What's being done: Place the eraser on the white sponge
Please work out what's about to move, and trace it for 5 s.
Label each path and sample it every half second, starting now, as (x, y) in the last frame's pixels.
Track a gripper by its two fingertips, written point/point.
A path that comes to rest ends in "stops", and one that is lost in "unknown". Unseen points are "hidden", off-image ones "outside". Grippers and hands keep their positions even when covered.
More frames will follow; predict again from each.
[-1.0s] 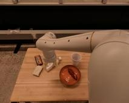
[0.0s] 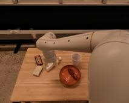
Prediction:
robot's right gripper: (45, 68)/(58, 67) (45, 68)/(58, 67) (45, 68)/(58, 67) (45, 67)/(57, 65) (38, 59)/(50, 57) (34, 55)/(45, 52) (32, 59)/(42, 54) (31, 59)/(41, 55) (33, 60)/(42, 57) (34, 62)/(42, 58) (37, 62)/(39, 61)

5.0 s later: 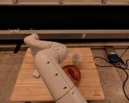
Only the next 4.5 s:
eraser with black and orange label: hidden (39, 64) (40, 64) (40, 67) (38, 71) (38, 74) (38, 73) stops
robot's right gripper: (37, 62)/(39, 61) (37, 62)/(38, 62) (39, 61)/(40, 61) (38, 65)/(38, 64) (35, 69)/(36, 69) (32, 75)/(40, 69) (29, 77)/(41, 68) (29, 76)/(41, 67) (29, 72)/(42, 64) (30, 67)/(43, 60)

